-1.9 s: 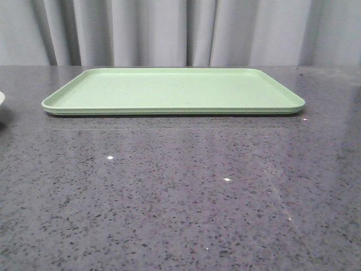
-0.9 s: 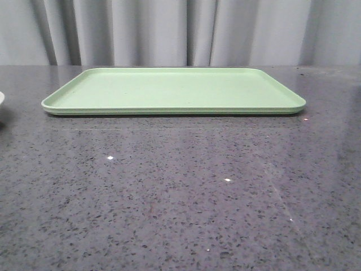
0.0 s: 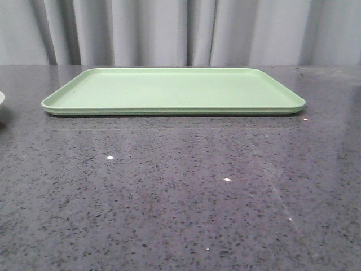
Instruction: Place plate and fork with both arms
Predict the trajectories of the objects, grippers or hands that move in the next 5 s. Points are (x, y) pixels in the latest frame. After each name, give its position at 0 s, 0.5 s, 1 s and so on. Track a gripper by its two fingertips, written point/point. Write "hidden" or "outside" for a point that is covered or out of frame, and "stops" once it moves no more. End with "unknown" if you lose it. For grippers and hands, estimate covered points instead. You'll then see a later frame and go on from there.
cream speckled plate: (2, 100) (2, 100) (2, 100) (2, 100) (2, 100) (2, 100) (2, 100) (4, 99) (7, 99) (10, 101) (16, 83)

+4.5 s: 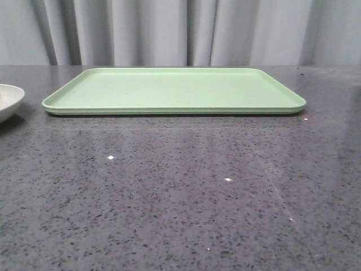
cream speckled plate: (10, 101) (16, 83) (53, 60) (99, 35) (142, 23) (167, 55) (172, 78) (172, 79) (172, 80) stops
yellow plastic fork: hidden (4, 75) (53, 54) (114, 29) (168, 16) (187, 53) (190, 76) (190, 77) (190, 78) stops
light blue spoon: hidden hidden hidden hidden (142, 18) (165, 53) (169, 75) (169, 76) (170, 77) stops
robot's left gripper: outside outside outside outside (99, 30)/(101, 29) (122, 66)/(123, 65) (126, 86)/(128, 85) (126, 85)/(127, 85) (126, 86)/(127, 85) (126, 91)/(128, 90) (122, 94)/(133, 88)

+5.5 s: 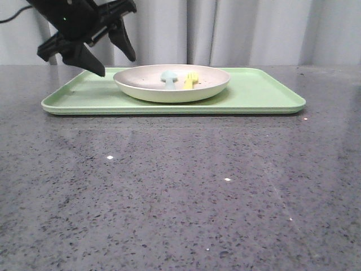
robot's left gripper: (112, 79)/(136, 66) (31, 17)/(60, 9) outside outside outside stops
robot's right gripper: outside outside outside outside outside outside (201, 32)/(223, 35) (192, 79)/(213, 80) (191, 93)/(211, 94) (190, 101)/(209, 102) (196, 101)/(201, 102)

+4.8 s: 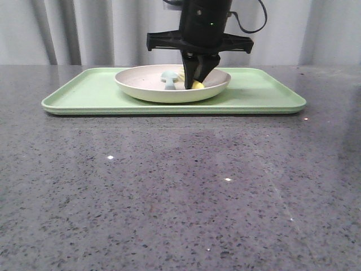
yellow plastic fork: (191, 81) (191, 75) (234, 25) (245, 49) (249, 72) (246, 85) (246, 89) (245, 93) stops
robot's right gripper: (196, 102)/(202, 102) (197, 94)/(202, 94) (241, 43)/(246, 44) (255, 65)/(260, 65) (256, 92)/(261, 93) (252, 103)/(257, 104) (252, 103)/(259, 104) (252, 103)/(264, 104) (266, 65)/(279, 66) (348, 4)/outside outside

